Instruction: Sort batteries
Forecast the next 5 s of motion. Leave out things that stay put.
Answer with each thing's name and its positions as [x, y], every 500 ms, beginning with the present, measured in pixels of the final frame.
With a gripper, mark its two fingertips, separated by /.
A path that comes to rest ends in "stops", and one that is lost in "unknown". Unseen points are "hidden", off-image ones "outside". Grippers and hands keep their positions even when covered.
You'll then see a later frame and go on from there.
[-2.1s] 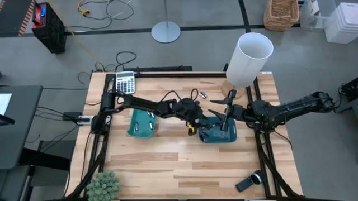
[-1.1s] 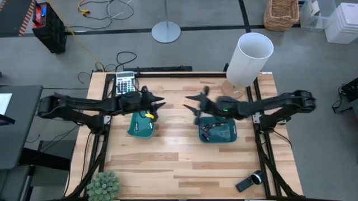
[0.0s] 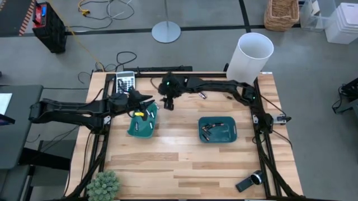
robot's right gripper: [161, 100]/[162, 94] [168, 97]/[166, 91] [169, 96]/[167, 90] [175, 90]/[173, 84] [170, 102]/[167, 96] [172, 103]/[171, 98] [183, 90]/[183, 85] [197, 92]/[198, 87] [200, 98]/[201, 93] [200, 100]/[201, 94] [200, 101]/[201, 96]

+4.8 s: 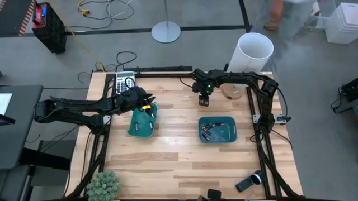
robot's right gripper: [200, 101]/[201, 95] [197, 102]/[198, 97] [199, 98]/[200, 93] [199, 100]/[200, 94] [199, 103]/[200, 98] [199, 101]/[199, 99] [197, 101]/[197, 100] [189, 102]/[189, 101] [166, 109]/[165, 109] [150, 118]/[149, 117] [146, 123]/[145, 117]

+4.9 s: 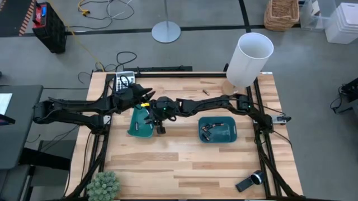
silver battery: [147, 118] [142, 126] [141, 130] [144, 131] [147, 133] stops
robot's right gripper: [145, 123]/[145, 119] [148, 122]/[147, 115] [182, 94]/[184, 90] [197, 93]/[199, 88] [200, 91]/[203, 86] [202, 93]/[205, 87] [204, 95]/[206, 91] [203, 94]/[203, 94] [199, 93]/[199, 92] [190, 98]/[190, 98] [206, 123]/[206, 123]

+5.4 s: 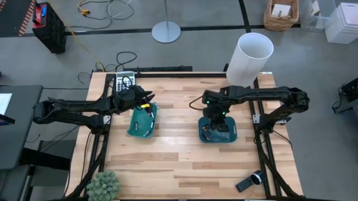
robot's left gripper: [153, 92]/[155, 94] [154, 93]/[156, 95] [158, 90]/[160, 93] [157, 89]/[160, 96] [157, 96]/[160, 103] [155, 99]/[160, 105] [151, 103]/[157, 108] [155, 107]/[161, 112] [160, 108]/[162, 110] [163, 108]/[164, 109] [167, 106]/[167, 106]
robot's right gripper: [212, 130]/[211, 127] [205, 126]/[203, 120] [189, 103]/[188, 96] [191, 92]/[192, 86] [192, 94]/[193, 88] stops

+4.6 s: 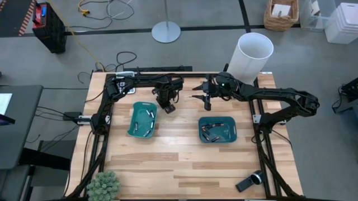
silver battery: [158, 105] hidden hidden hidden hidden hidden hidden [148, 121] stops
robot's left gripper: [163, 108]/[164, 109] [168, 104]/[168, 105] [174, 96]/[174, 97] [153, 108]/[153, 109] [146, 113]/[146, 114] [147, 116]/[147, 117] [147, 115]/[148, 118] [152, 110]/[154, 114] [147, 106]/[147, 106] [151, 111]/[151, 111] [146, 110]/[146, 110]
robot's right gripper: [192, 97]/[192, 90] [192, 96]/[192, 90] [192, 96]/[192, 90] [192, 96]/[192, 90] [191, 95]/[191, 88] [190, 95]/[190, 89] [189, 96]/[190, 90] [190, 97]/[190, 90] [205, 100]/[204, 99] [219, 108]/[219, 108] [228, 111]/[228, 111]

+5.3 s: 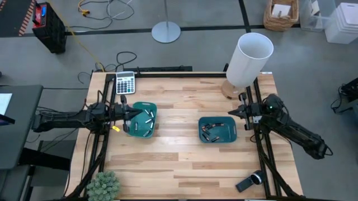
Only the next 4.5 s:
robot's left gripper: [143, 111]/[143, 111] [138, 110]/[138, 110] [140, 114]/[140, 114] [141, 114]/[141, 114] [140, 112]/[140, 112] [140, 112]/[140, 112] [142, 114]/[142, 114] [144, 118]/[144, 118] stops
robot's right gripper: [229, 113]/[229, 113] [229, 113]/[229, 113] [229, 114]/[229, 114] [227, 114]/[227, 114] [225, 114]/[225, 114] [224, 119]/[224, 119] [223, 125]/[223, 125] stops

